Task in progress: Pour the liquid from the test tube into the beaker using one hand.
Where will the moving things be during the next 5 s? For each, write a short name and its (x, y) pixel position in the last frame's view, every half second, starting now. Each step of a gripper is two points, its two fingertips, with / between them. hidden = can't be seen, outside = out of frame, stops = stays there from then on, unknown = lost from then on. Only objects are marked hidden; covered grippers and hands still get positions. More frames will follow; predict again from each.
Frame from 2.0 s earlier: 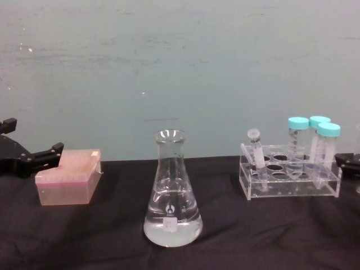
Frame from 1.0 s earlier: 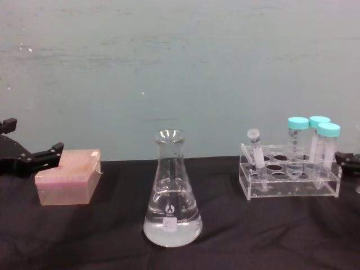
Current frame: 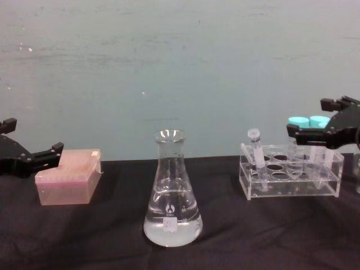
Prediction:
right gripper: (289, 130)/(323, 105) (270, 133)/(301, 106) (255, 142)/(282, 114) (248, 146)/(274, 119) (244, 150)/(269, 123) (241, 154)/(266, 127) (238, 156)/(263, 129) (241, 156)/(265, 129) (241, 156)/(265, 129) (245, 151)/(263, 133) (249, 147)/(261, 137)

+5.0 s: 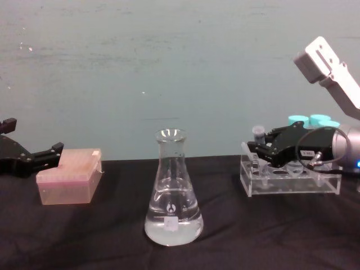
small clear test tube: (262, 156) (261, 153) (260, 136) (261, 112) (255, 101) (247, 93) (237, 91) (224, 94) (212, 98) (204, 103) (201, 106)
right gripper: (249, 146)/(261, 137) (249, 144)/(260, 135) (248, 127)/(261, 119) (249, 102)/(263, 95) (242, 94)/(255, 85) (233, 87)/(246, 78) (221, 86)/(233, 75) (206, 91)/(218, 79) (192, 96)/(202, 82) (184, 102)/(191, 88) (178, 108)/(184, 92)

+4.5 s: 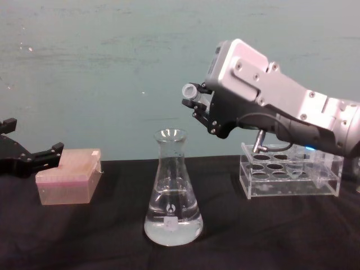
small clear test tube: (205, 102) (201, 106) (199, 107) (197, 107) (197, 107) (197, 107) (196, 106) (195, 104) (194, 102) (193, 101) (192, 99)
right gripper: (184, 102)/(192, 87) (178, 108)/(184, 92) (175, 111)/(179, 96) (174, 111)/(178, 95) (174, 113)/(178, 96) (174, 115)/(177, 97) (175, 114)/(177, 97) (175, 114)/(175, 96) (176, 112)/(175, 95) stops

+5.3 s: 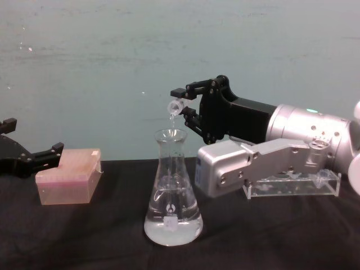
small clear test tube: (191, 99) (190, 98) (204, 96) (218, 94) (232, 92) (255, 99) (259, 107) (256, 116) (256, 127) (257, 136) (257, 145)
right gripper: (175, 110)/(172, 93) (177, 109)/(173, 92) (189, 103)/(191, 88) (201, 97)/(208, 83) (214, 91)/(226, 79) (241, 91)/(255, 82) (246, 97)/(259, 89) (244, 106)/(257, 98) (244, 116)/(257, 108) (244, 123)/(256, 115) (244, 128)/(256, 119)

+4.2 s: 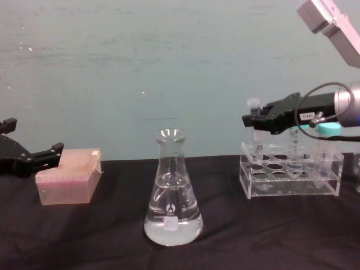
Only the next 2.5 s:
small clear test tube: (256, 131) (257, 140) (257, 149) (258, 156) stops
right gripper: (244, 120)/(256, 113) (244, 125)/(256, 116) (244, 130)/(255, 120) (243, 135)/(255, 123) (241, 138)/(258, 121) (238, 140)/(260, 119)

